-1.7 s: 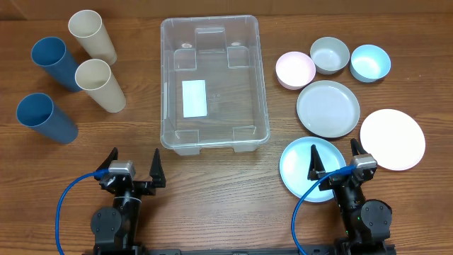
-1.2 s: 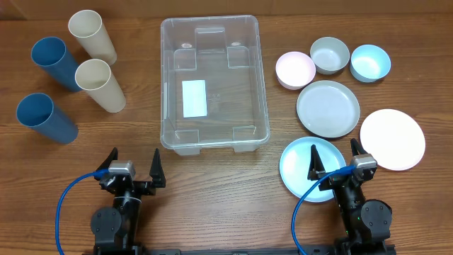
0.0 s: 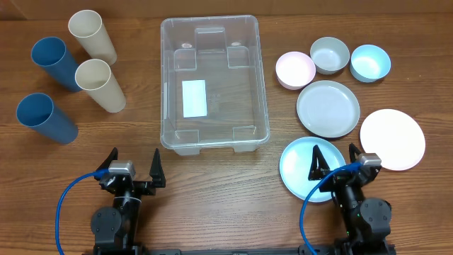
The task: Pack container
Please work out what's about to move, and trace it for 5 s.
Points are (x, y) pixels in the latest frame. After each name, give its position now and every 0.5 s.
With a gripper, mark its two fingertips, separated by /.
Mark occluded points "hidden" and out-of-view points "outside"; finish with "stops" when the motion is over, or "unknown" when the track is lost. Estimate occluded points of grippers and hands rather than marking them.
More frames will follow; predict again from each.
light blue plate: (312, 169) (312, 169) (312, 169) (313, 170) (315, 172) (315, 172) (315, 172) (314, 166) (313, 151) (312, 136) (289, 126)
robot's right gripper: (315, 147)/(349, 147) (324, 142)/(360, 149) (334, 162)/(358, 193) (325, 164)/(344, 189) (316, 176)/(330, 194) (311, 149)/(332, 168) (317, 173)/(336, 196) (312, 189)/(325, 205) (313, 194)/(313, 194) (325, 163)/(325, 163) (345, 90)/(347, 91)

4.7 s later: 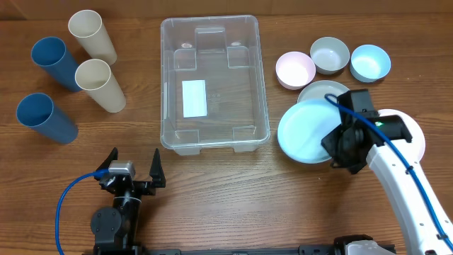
light blue plate: (311, 130) (275, 123) (238, 115) (210, 109) stops
grey plate: (328, 109) (328, 109) (328, 109) (328, 109) (328, 109) (328, 109) (326, 111) (316, 121) (333, 89) (243, 86) (224, 102)
robot's right gripper: (337, 153)/(337, 153) (307, 77)/(309, 78) (247, 108)/(247, 108) (237, 116)/(245, 117) (234, 101)/(254, 102) (336, 101)/(356, 117) (330, 129)/(345, 143) (336, 144)/(336, 144) (362, 107)/(362, 107) (282, 96)/(282, 96) (249, 106)/(249, 106)

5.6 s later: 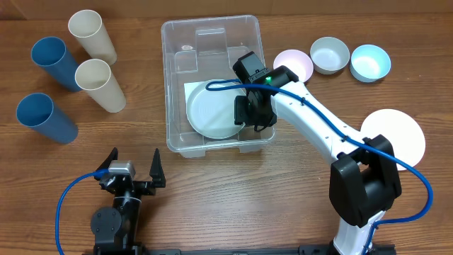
pale pink plate: (392, 140) (392, 140) (392, 140) (392, 140) (391, 138) (388, 134) (382, 133) (388, 79) (267, 56) (217, 90) (218, 106)
robot's right gripper: (239, 120)/(256, 121) (239, 93)/(260, 94) (361, 58)/(382, 75) (424, 143)/(435, 164) (403, 163)/(410, 181) (392, 161)/(394, 164) (390, 165)/(390, 165) (423, 108)/(423, 108) (284, 74)/(284, 74) (250, 98)/(250, 98) (245, 110)/(263, 112)

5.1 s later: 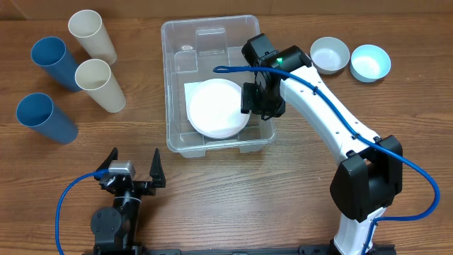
pink bowl: hidden (293, 68) (293, 68) (293, 68) (291, 73) (289, 41) (230, 24) (231, 44) (233, 59) stops
robot's right gripper: (245, 110)/(263, 112) (252, 81)/(271, 83) (305, 61)/(321, 72) (302, 77)/(310, 84) (305, 87)/(305, 87) (319, 42)/(319, 42) (252, 26)/(252, 26) (253, 48)/(253, 48) (248, 50)/(256, 51) (249, 20)/(261, 22) (339, 44)/(347, 53)

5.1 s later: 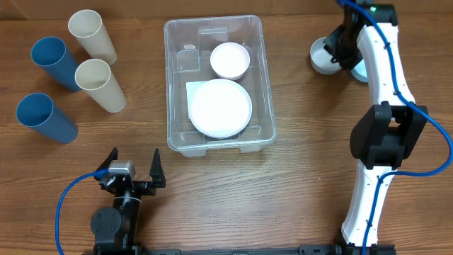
grey bowl: (330, 55) (330, 55) (296, 38) (261, 20) (244, 24) (237, 42) (231, 59) stops
light blue bowl: (370, 63) (370, 63) (370, 63) (370, 63) (370, 63) (370, 63) (370, 63) (370, 63) (371, 62) (366, 67) (355, 50)
robot's right gripper: (332, 56)/(340, 64) (328, 65)/(335, 73) (327, 78)/(327, 78) (313, 23)/(314, 23) (250, 35)/(250, 35) (237, 54)/(257, 58) (260, 19)/(286, 29) (383, 58)/(397, 79) (370, 74)/(382, 92) (369, 77)/(376, 88) (369, 89)/(369, 89)

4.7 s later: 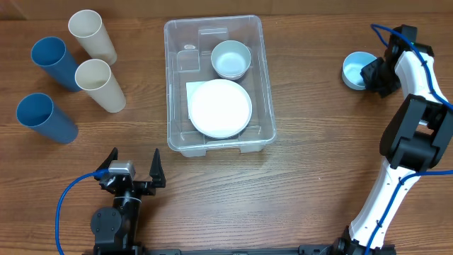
light blue bowl: (362, 71) (350, 35) (228, 19) (230, 47) (232, 58) stops
robot's left gripper: (118, 149)/(156, 149) (118, 149)/(156, 149) (118, 149)/(156, 149) (118, 149)/(156, 149) (118, 149)/(156, 149) (118, 149)/(156, 149) (129, 144)/(167, 152) (94, 106)/(140, 105) (106, 67)/(145, 63) (88, 60)/(126, 58) (106, 75)/(120, 75)
robot's right gripper: (369, 88)/(369, 88) (361, 47)/(361, 47) (254, 20)/(254, 20) (236, 45)/(249, 47) (233, 46)/(261, 51) (386, 4)/(419, 34) (428, 10)/outside stops

